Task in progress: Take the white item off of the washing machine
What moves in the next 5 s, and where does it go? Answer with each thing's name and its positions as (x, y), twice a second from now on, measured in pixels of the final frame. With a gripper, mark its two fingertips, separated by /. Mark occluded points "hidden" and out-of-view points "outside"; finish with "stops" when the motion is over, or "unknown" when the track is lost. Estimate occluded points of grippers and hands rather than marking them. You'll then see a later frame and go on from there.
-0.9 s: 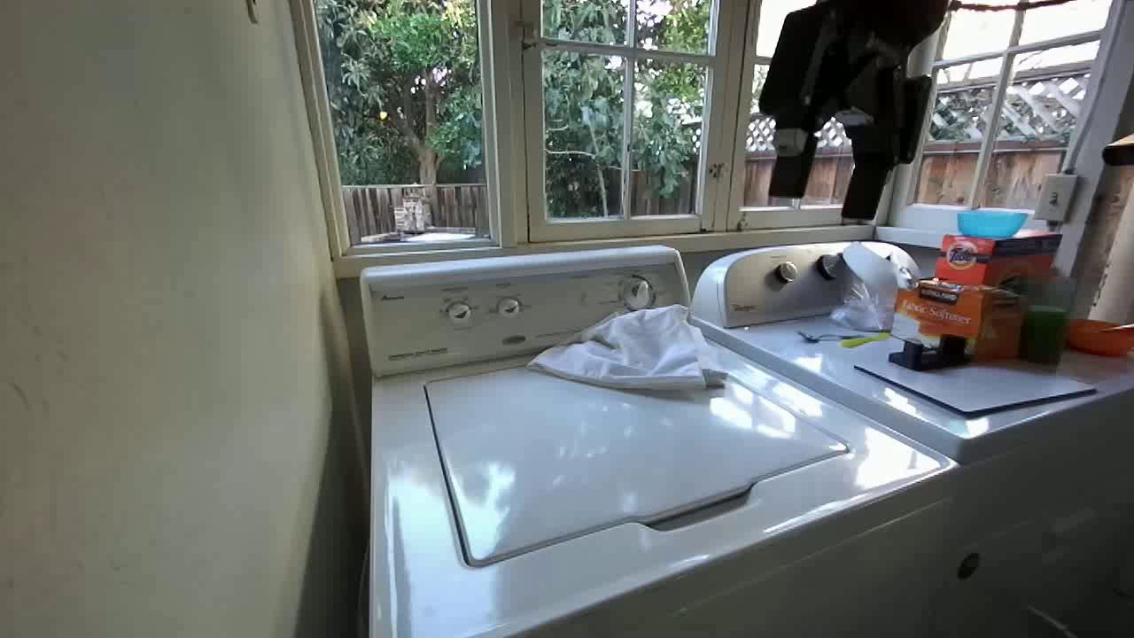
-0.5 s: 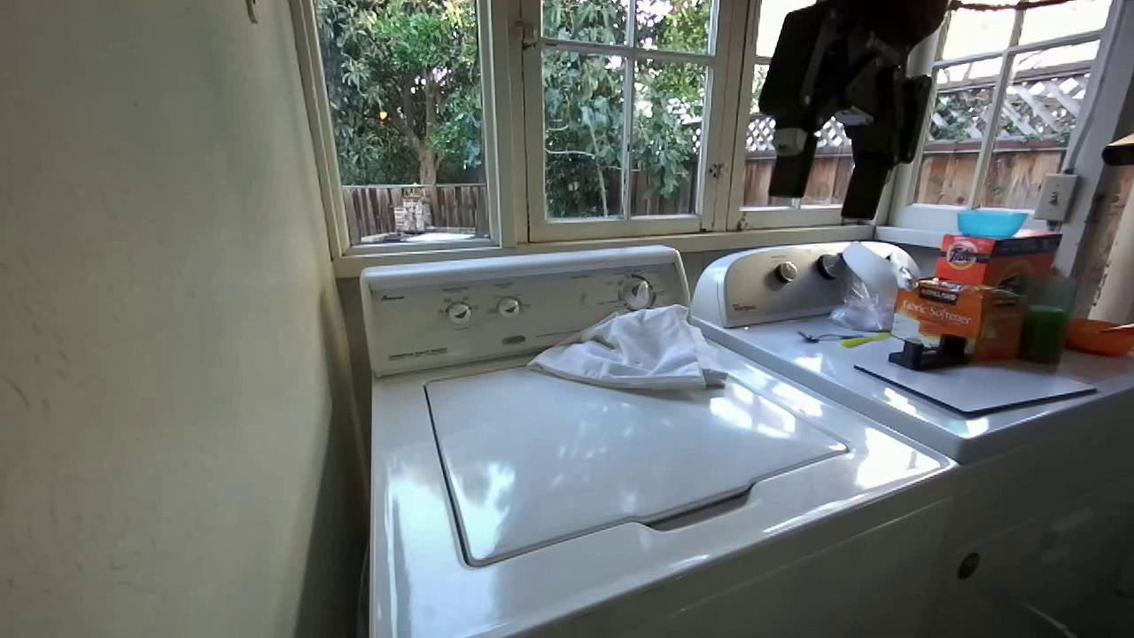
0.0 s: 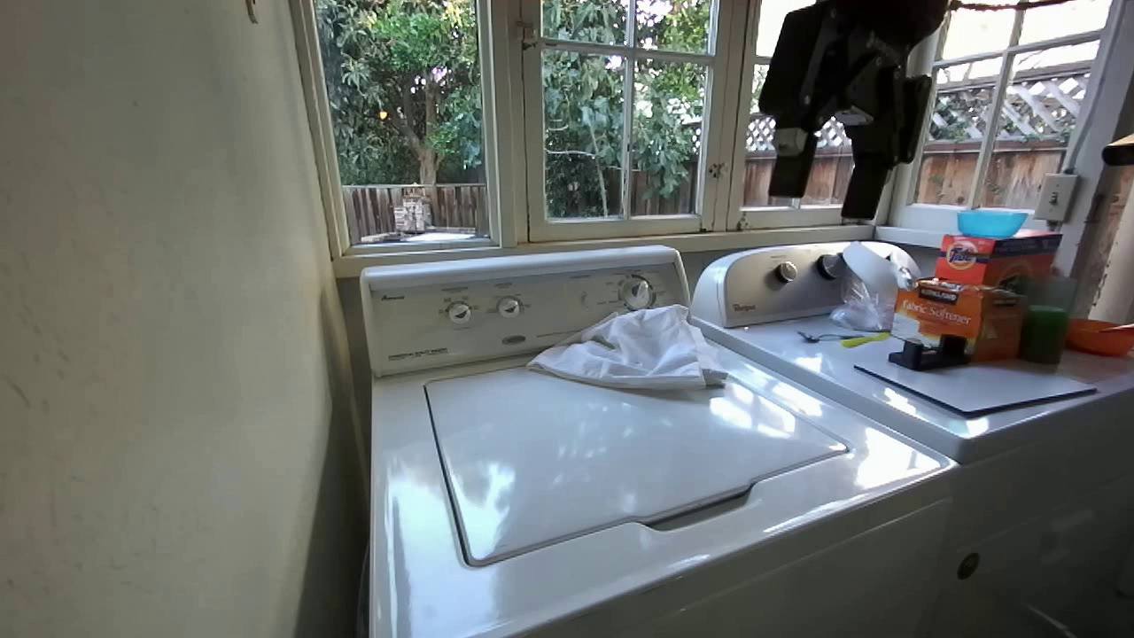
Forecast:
white cloth: (633, 351) (633, 351) (633, 351) (633, 351) (633, 351) (633, 351) (633, 351) (636, 351) (652, 353) (699, 333) (764, 314)
gripper: (853, 219)/(789, 200) (803, 250)/(733, 245) (762, 321)/(695, 326) (694, 322)/(638, 323) (683, 318)/(631, 319) (674, 317)/(625, 317) (659, 332)/(616, 335) (636, 342)/(620, 344) (665, 341)/(663, 341) (704, 285)/(702, 286) (766, 247)/(764, 247)

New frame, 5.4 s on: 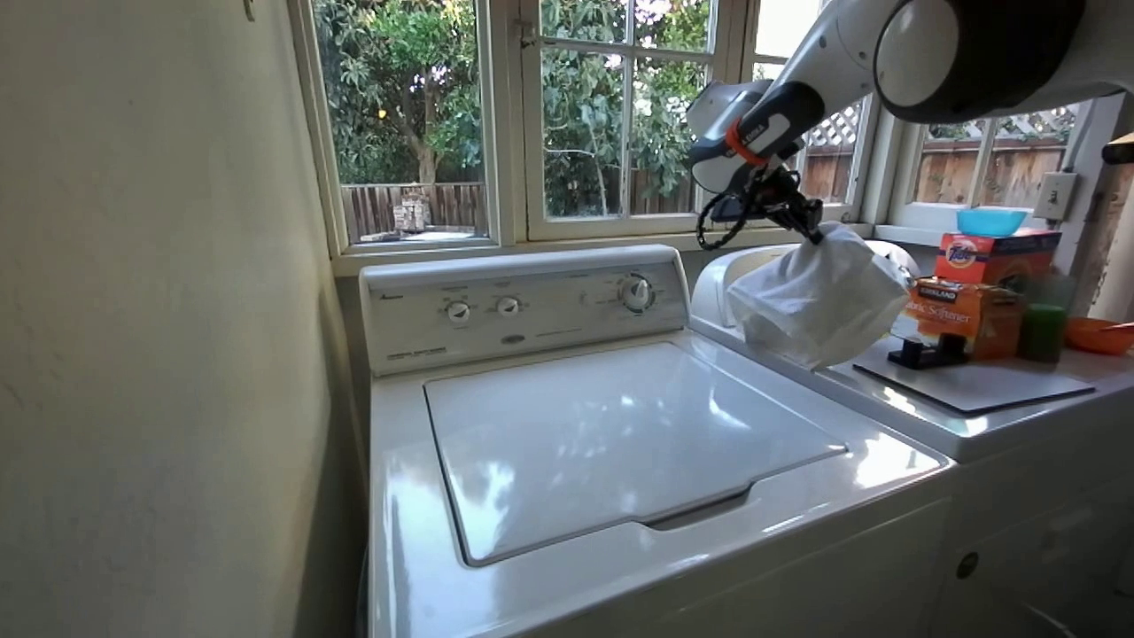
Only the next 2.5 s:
white cloth: (817, 299) (848, 308) (840, 330) stops
gripper: (819, 241)/(817, 241) (862, 257)/(861, 257) (818, 247)/(804, 239) (743, 203)/(713, 191) (695, 175)/(659, 160) (670, 182)/(628, 163)

